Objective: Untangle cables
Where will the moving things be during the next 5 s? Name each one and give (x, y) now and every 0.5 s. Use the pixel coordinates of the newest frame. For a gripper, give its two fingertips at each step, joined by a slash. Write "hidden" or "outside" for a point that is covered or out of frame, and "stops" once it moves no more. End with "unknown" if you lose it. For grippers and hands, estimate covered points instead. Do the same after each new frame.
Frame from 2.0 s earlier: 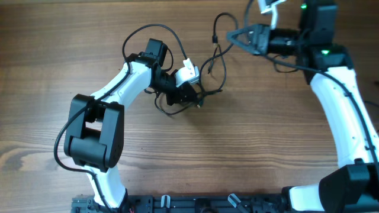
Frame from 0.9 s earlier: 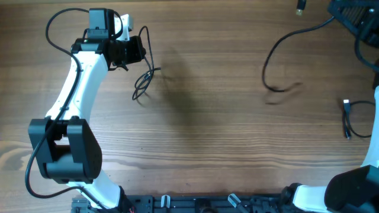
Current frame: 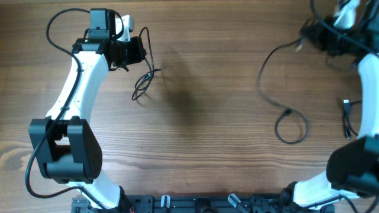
long black cable: (283, 96) hidden hidden (359, 26) stops
coiled black cable: (146, 71) (146, 70) (147, 70) (147, 70) (147, 70) (150, 72) (160, 78) (164, 81) stops
robot's left gripper: (145, 52)/(145, 52) (145, 50)/(145, 50) (149, 51)/(150, 51) (150, 51)/(150, 51) (150, 51)/(150, 51) (146, 54)/(156, 51) (129, 66)/(150, 52) (124, 66)/(145, 51) (124, 66)/(145, 51) (124, 66)/(145, 52) (121, 68)/(143, 53)
robot's right gripper: (303, 30)/(303, 30) outside outside outside outside (197, 27)/(227, 12) (181, 60)/(199, 53) outside outside outside (194, 40)/(212, 38)

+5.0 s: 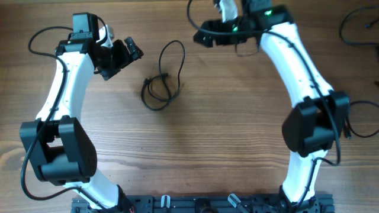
coiled black cable: (164, 81) (164, 81) (183, 59) (308, 30) (332, 67) (336, 69) hidden hidden (336, 69) stops
robot's right gripper: (194, 40)/(212, 38) (175, 62)/(181, 61) (177, 66)/(177, 66) outside (355, 28)/(366, 47) outside/(350, 13) (256, 55)/(285, 63) (260, 83)/(294, 72) (278, 122)/(312, 106) (275, 108)/(262, 124) (271, 112)/(263, 128)

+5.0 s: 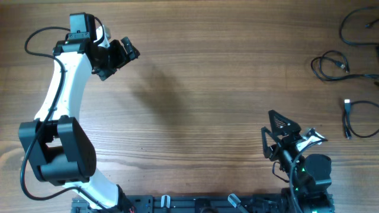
robot's right gripper: (271, 112)/(263, 128) (267, 114)/(301, 104) (267, 125)/(260, 116) (233, 149)/(251, 122) (244, 139)/(246, 127) (227, 175)/(236, 141) (239, 143)/(252, 121) (262, 126)/(254, 120) (263, 126)/(282, 109) (266, 114)/(299, 111) (270, 109)/(303, 107)

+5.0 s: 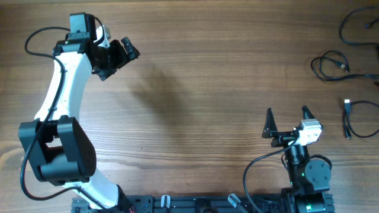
robot's left gripper: (118, 68)/(139, 53) (118, 68)/(139, 53) (118, 68)/(139, 53) (108, 64)/(132, 50) (89, 68)/(120, 58) (84, 113)/(112, 103) (86, 118)/(113, 108) stops

